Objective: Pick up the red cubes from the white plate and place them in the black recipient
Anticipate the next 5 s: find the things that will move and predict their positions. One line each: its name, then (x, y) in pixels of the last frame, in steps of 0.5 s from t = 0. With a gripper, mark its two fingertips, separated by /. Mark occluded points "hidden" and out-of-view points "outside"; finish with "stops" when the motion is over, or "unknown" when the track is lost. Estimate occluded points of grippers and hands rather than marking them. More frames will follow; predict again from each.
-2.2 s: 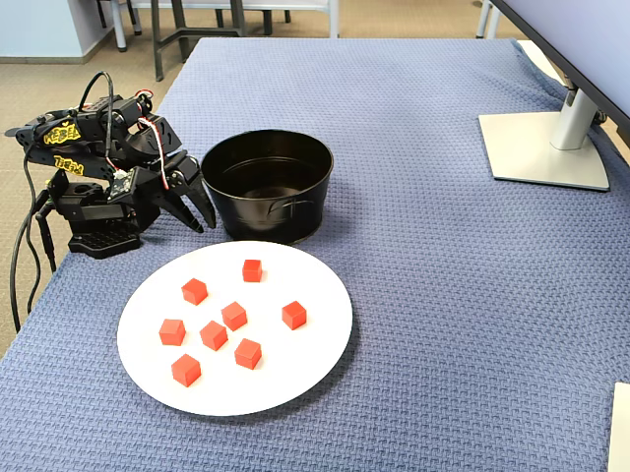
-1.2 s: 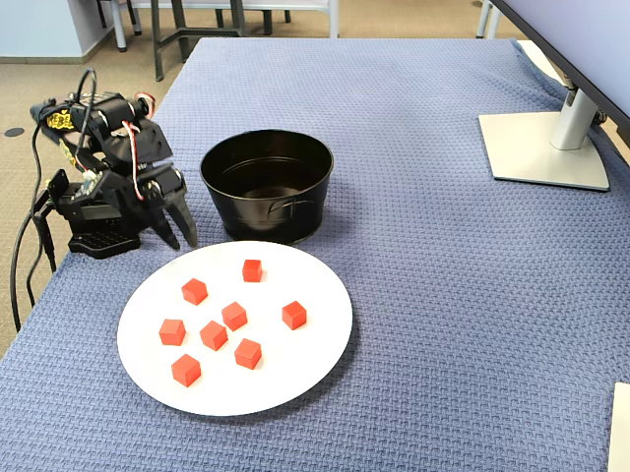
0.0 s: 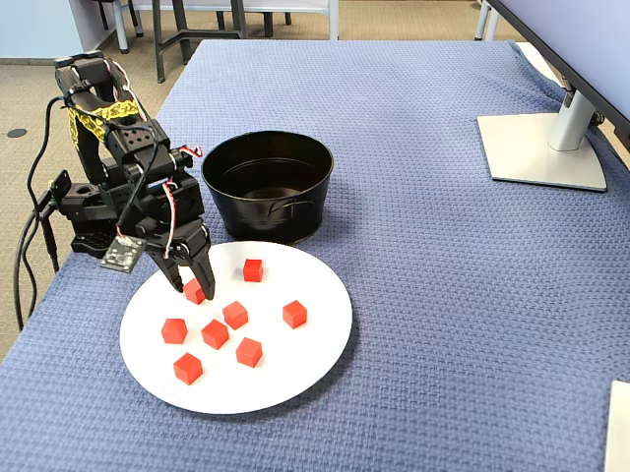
red cube: (195, 291) (209, 227) (222, 163) hidden hidden hidden hidden hidden hidden hidden hidden
red cube: (252, 270) (252, 270) (252, 270) (252, 270) (252, 270) (252, 270) (251, 271) (249, 243) (247, 174) (255, 179) (262, 188)
gripper: (185, 295)/(200, 299) (186, 285)/(189, 285) (221, 170)/(224, 169) (247, 171)/(279, 161) (216, 262)/(254, 261) (236, 282)/(273, 281) (238, 272)/(269, 270) (242, 269)/(246, 268) (239, 175)/(243, 173) (253, 157)/(291, 143) (203, 247)/(258, 240)

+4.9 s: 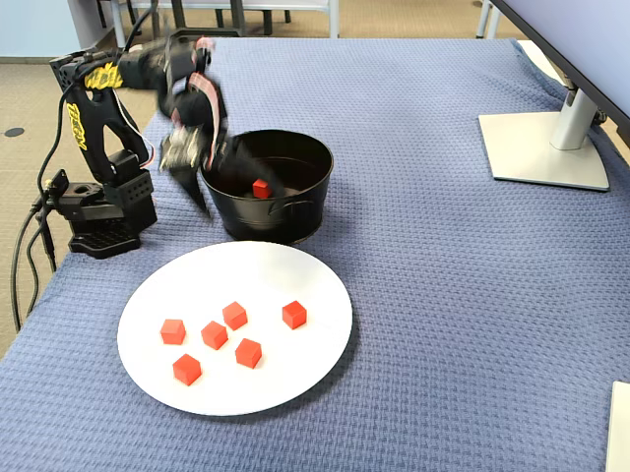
red cube: (172, 331) (172, 331) (172, 331) (172, 331) (172, 332) (172, 332) (171, 332) (194, 252) hidden hidden hidden
gripper: (215, 224)/(271, 215) (172, 296)/(212, 294) (168, 321)/(203, 326) (171, 329)/(203, 335) (170, 329)/(203, 331) (168, 335)/(200, 337) (169, 336)/(173, 336) (189, 270)/(193, 270) (243, 160)/(247, 159) (232, 218)/(282, 207) (206, 278)/(255, 263)

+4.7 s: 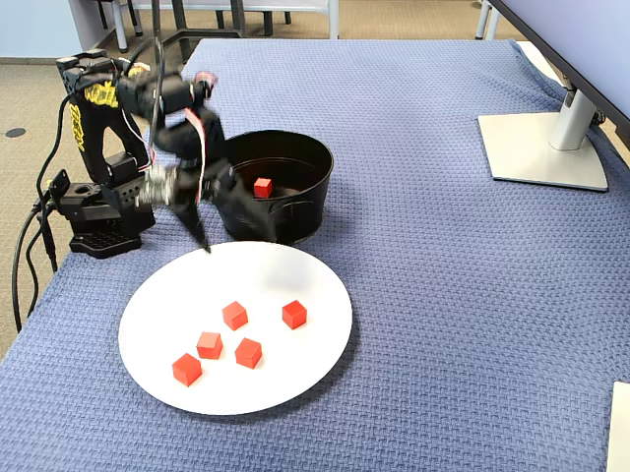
red cube: (234, 316) (234, 316) (234, 316) (234, 316) (234, 316) (234, 316) (231, 316) (233, 273) (251, 167) (245, 188) (243, 194)
gripper: (213, 255)/(262, 252) (198, 289)/(242, 267) (199, 311)/(239, 289) (208, 319)/(247, 299) (211, 327)/(247, 310) (219, 333)/(253, 318) (223, 332)/(229, 330) (217, 299)/(221, 298) (247, 179)/(251, 177) (254, 180)/(297, 160) (201, 302)/(235, 297)

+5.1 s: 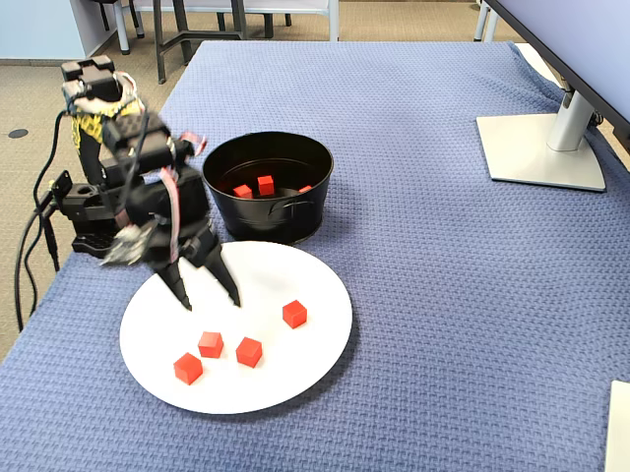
red cube: (209, 345) (209, 345) (209, 345) (209, 345) (209, 345) (209, 345) (213, 330) (233, 255) (254, 179) (275, 175) hidden
gripper: (194, 317)/(225, 317) (193, 334)/(218, 343) (196, 342)/(221, 352) (203, 340)/(228, 350) (205, 340)/(233, 344) (200, 350)/(229, 352) (200, 351)/(228, 353) (198, 336)/(203, 336) (251, 187)/(255, 186) (251, 179)/(299, 161) (184, 314)/(211, 320)

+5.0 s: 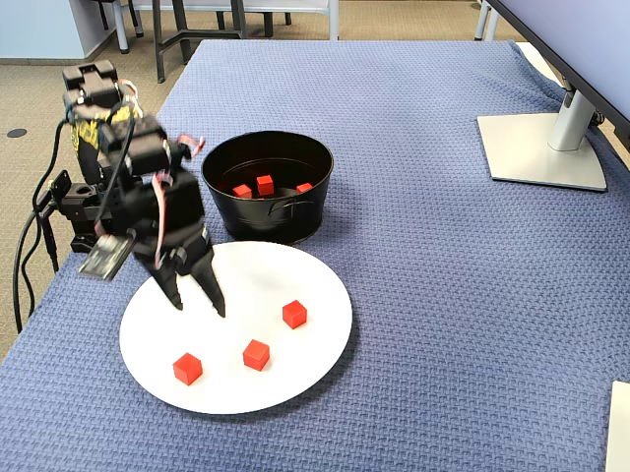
red cube: (186, 370) (186, 370) (186, 370) (186, 367) (181, 335) (219, 240) (269, 176) (289, 193) stops
gripper: (184, 314)/(211, 320) (177, 341)/(197, 356) (180, 355)/(203, 370) (177, 363)/(200, 378) (176, 360)/(179, 362) (223, 206)/(227, 206) (253, 166)/(287, 155) (225, 257)/(255, 257) (228, 302)/(270, 291) (245, 318)/(283, 297) (264, 318)/(296, 298)

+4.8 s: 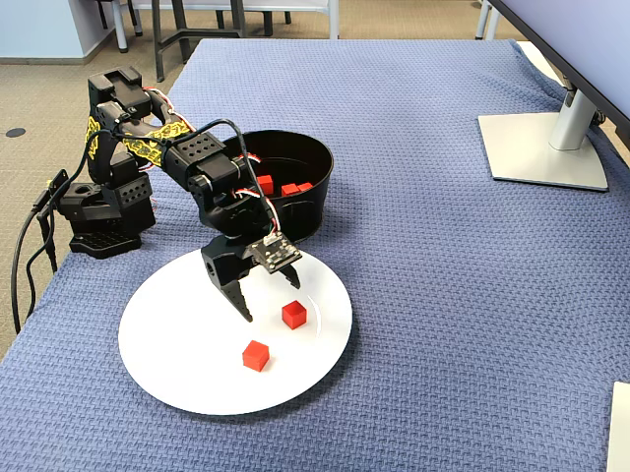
red cube: (294, 315) (294, 315) (294, 315) (289, 318) (273, 289) (263, 252) (255, 214) (252, 200) stops
gripper: (256, 322)/(291, 301) (274, 317)/(304, 298) (285, 324)/(307, 309) (284, 323)/(292, 317) (268, 301)/(272, 299) (266, 183)/(269, 181) (270, 155)/(301, 131) (221, 289)/(258, 271) (214, 368)/(246, 350) (237, 368)/(266, 349) (243, 374)/(271, 355)

